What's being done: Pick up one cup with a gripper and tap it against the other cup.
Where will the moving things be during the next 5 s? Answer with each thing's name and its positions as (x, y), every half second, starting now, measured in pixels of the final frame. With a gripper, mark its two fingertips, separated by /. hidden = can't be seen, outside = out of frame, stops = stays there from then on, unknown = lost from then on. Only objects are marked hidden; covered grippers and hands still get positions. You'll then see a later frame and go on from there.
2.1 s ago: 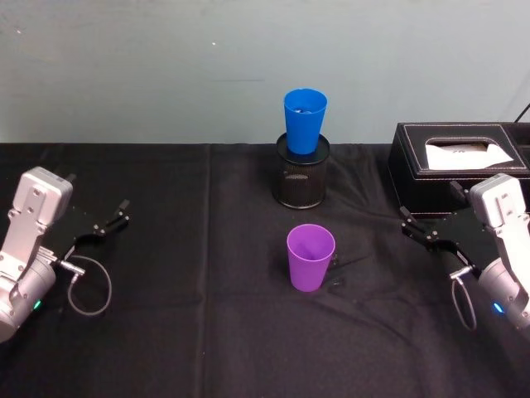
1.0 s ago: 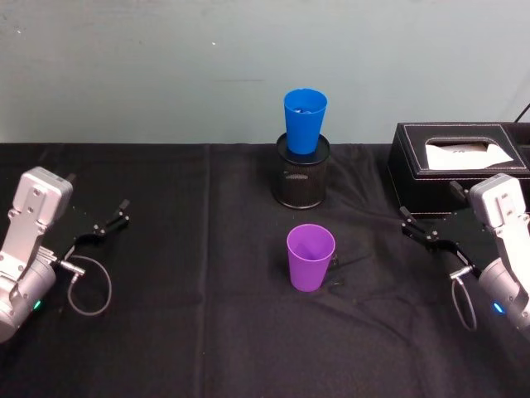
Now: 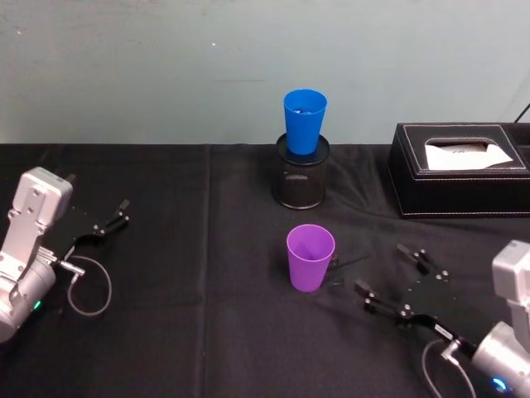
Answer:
purple plastic cup: (310, 256) (310, 256) (310, 256) (310, 256) (310, 256) (310, 256) (310, 256) (310, 255) (311, 243) (318, 201) (318, 182)
robot's right gripper: (359, 284)/(398, 250) (320, 279)/(355, 245) (299, 273)/(332, 237) (293, 263)/(326, 229) (287, 260)/(320, 225) (284, 260)/(318, 226) (283, 259)/(316, 226) (286, 255)/(313, 228) (288, 242)/(313, 217) (293, 196)/(320, 173) (293, 175)/(320, 153)

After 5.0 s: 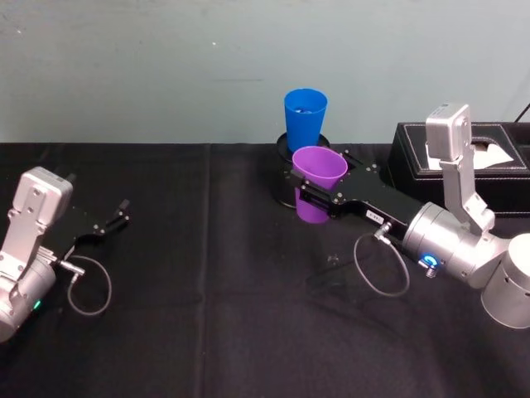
purple plastic cup: (318, 182) (317, 184) (317, 185) (317, 185) (317, 185) (317, 185) (317, 185) (317, 185) (315, 172) (313, 157) (312, 142)
robot's right gripper: (293, 175)/(320, 153) (292, 177)/(319, 155) (292, 178)/(319, 155) (292, 178)/(319, 155) (292, 178)/(319, 155) (292, 178)/(319, 155) (292, 178)/(319, 155) (292, 178)/(319, 155) (291, 164)/(317, 144) (288, 139)/(314, 122) (289, 127)/(315, 111)

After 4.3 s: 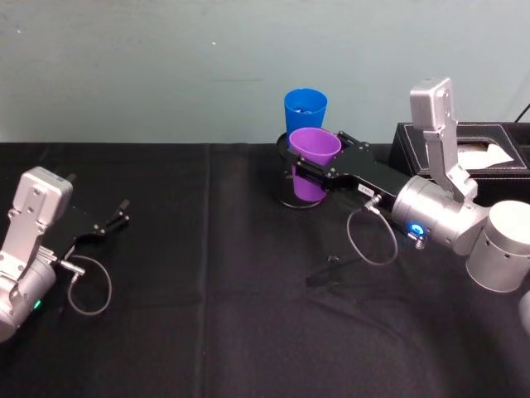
purple plastic cup: (313, 163) (312, 148) (312, 133) (311, 126) stops
robot's right gripper: (289, 153)/(316, 134) (288, 128)/(315, 112) (288, 121)/(315, 105) (289, 116)/(316, 100) stops

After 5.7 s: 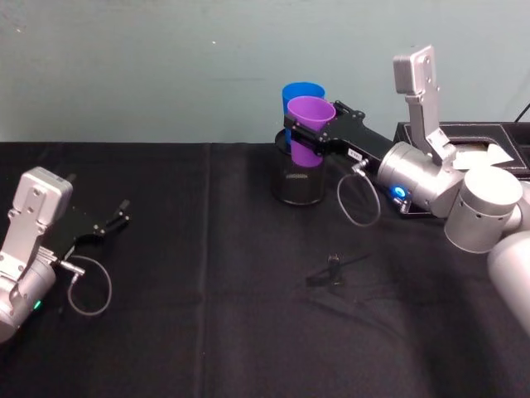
purple plastic cup: (310, 129) (314, 165) (322, 217) (322, 245) (317, 252) (314, 253) stops
robot's right gripper: (287, 119)/(314, 103) (290, 156)/(317, 137) (301, 214)/(327, 191) (299, 244)/(325, 220) (292, 249)/(319, 225) (291, 250)/(317, 227) (287, 255)/(322, 224) (293, 232)/(330, 199) (350, 204)/(395, 182) (367, 215)/(413, 197) (364, 217)/(410, 198)

